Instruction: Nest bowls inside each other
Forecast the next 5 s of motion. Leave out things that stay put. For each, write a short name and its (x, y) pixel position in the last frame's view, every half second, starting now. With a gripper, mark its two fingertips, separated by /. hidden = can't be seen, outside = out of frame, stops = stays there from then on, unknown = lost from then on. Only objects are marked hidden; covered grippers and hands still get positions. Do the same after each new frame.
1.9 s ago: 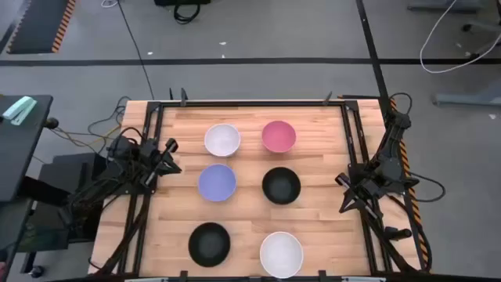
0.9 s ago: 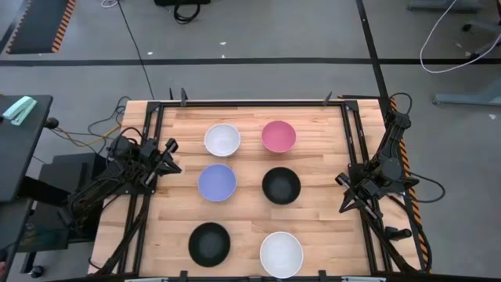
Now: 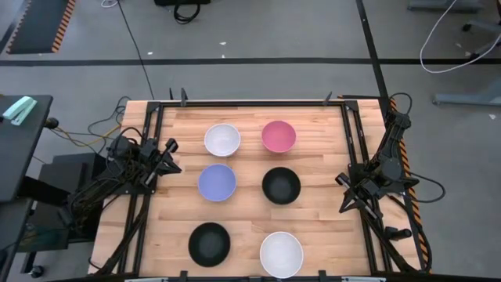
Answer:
robot's left gripper: (181, 170)/(181, 171) (181, 170)/(181, 171) (186, 150)/(186, 151) (184, 132)/(184, 133) (181, 125)/(182, 131) (194, 124)/(196, 129) stops
robot's right gripper: (340, 213)/(339, 212) (324, 184)/(324, 182) (328, 152)/(328, 151) (328, 148)/(328, 147) (332, 140)/(334, 136) (341, 125)/(344, 122) (337, 130)/(339, 126) (314, 169)/(312, 162) (298, 121)/(300, 117) (295, 116)/(300, 114) (295, 127)/(299, 125)

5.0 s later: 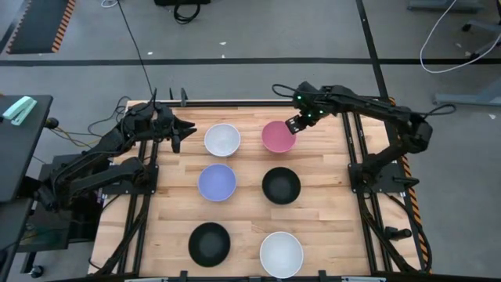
pink bowl: (279, 136) (279, 136) (279, 136) (279, 136) (279, 136) (279, 137) (282, 137) (283, 143) (283, 173) (280, 184) (281, 185)
robot's right gripper: (295, 127)/(299, 125) (292, 129)/(297, 127) (290, 130)/(294, 128) (289, 129)/(293, 127) (290, 135)/(294, 132) (290, 134)/(292, 133) (292, 129)/(292, 129) (292, 131)/(292, 131) (293, 165)/(293, 165) (289, 168)/(289, 168) (288, 172)/(288, 172)

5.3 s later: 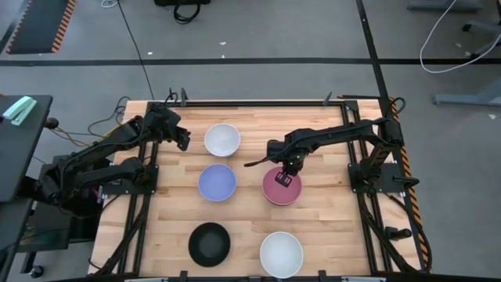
robot's left gripper: (187, 130)/(191, 133) (188, 132)/(192, 135) (195, 128)/(198, 131) (201, 121)/(204, 123) (210, 126)/(213, 129) (209, 127)/(212, 130) (203, 122)/(207, 124) (203, 125)/(206, 128) (206, 127)/(209, 130) stops
robot's right gripper: (290, 174)/(291, 174) (288, 174)/(290, 171) (290, 174)/(293, 168) (288, 163)/(292, 157) (291, 163)/(294, 159) stops

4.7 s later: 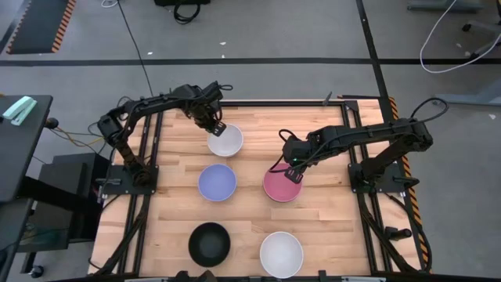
white bowl: (225, 140) (225, 140) (224, 140) (224, 140) (223, 142) (219, 144) (210, 154) (210, 173) (216, 178) (219, 180) (219, 181)
robot's left gripper: (211, 129)/(214, 131) (210, 128)/(213, 130) (210, 131)/(213, 133) (212, 133)/(214, 135) (213, 134)/(213, 134) (209, 133)/(209, 134) (201, 142)/(201, 142) (203, 158)/(203, 158) (211, 164)/(211, 164) stops

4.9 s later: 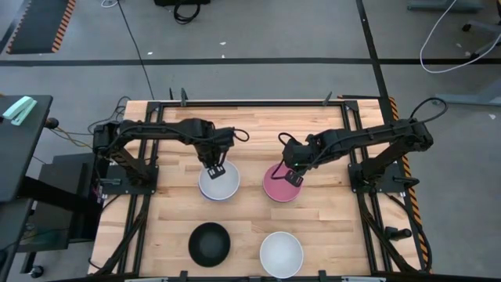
white bowl: (219, 180) (218, 182) (217, 185) (218, 187) (218, 186) (218, 186) (221, 188) (227, 190) stops
blue bowl: (218, 183) (217, 183) (217, 185) (218, 187) (218, 186) (218, 186) (221, 188) (227, 190) stops
robot's left gripper: (213, 165)/(213, 165) (208, 168)/(208, 168) (211, 169)/(213, 172) (211, 166)/(215, 172) (196, 163)/(200, 169) (184, 174)/(187, 178) (204, 179)/(205, 181) (214, 172)/(215, 173) (217, 166)/(219, 168) (215, 168)/(218, 172) (217, 170)/(220, 175)
robot's right gripper: (292, 167)/(295, 162) (292, 167)/(294, 163) (291, 167)/(294, 163) (294, 172)/(296, 168) (301, 182)/(303, 178) (304, 189)/(307, 185) stops

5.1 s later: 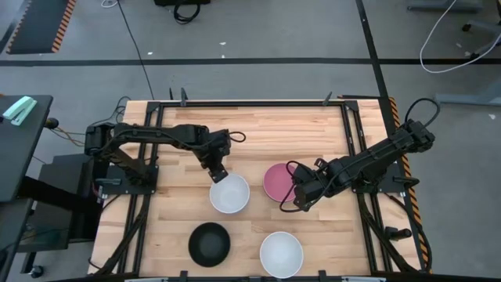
pink bowl: (283, 183) (283, 183) (283, 183) (283, 183) (283, 183) (283, 183) (283, 183) (283, 183) (281, 183) (275, 184) (269, 185)
white bowl: (229, 193) (229, 193) (229, 193) (229, 193) (230, 193) (236, 184) (241, 175) (244, 169) (244, 166) (244, 170) (244, 174)
blue bowl: (229, 193) (229, 193) (229, 193) (229, 193) (230, 193) (236, 184) (241, 176) (244, 170) (244, 167) (244, 171) (244, 175)
robot's left gripper: (218, 171)/(222, 176) (218, 172)/(222, 178) (220, 177)/(223, 182) (225, 179)/(227, 182) (226, 179)/(227, 180) (231, 172)/(231, 173) (242, 159)/(242, 161) (240, 153)/(241, 154) stops
robot's right gripper: (301, 188)/(303, 184) (301, 188)/(303, 184) (301, 189)/(303, 184) (300, 189)/(303, 184) (300, 188)/(303, 183) (299, 185)/(302, 180) (299, 184)/(302, 179) (313, 177)/(315, 173) (308, 179)/(308, 179) (295, 181)/(295, 181) (280, 174)/(280, 174)

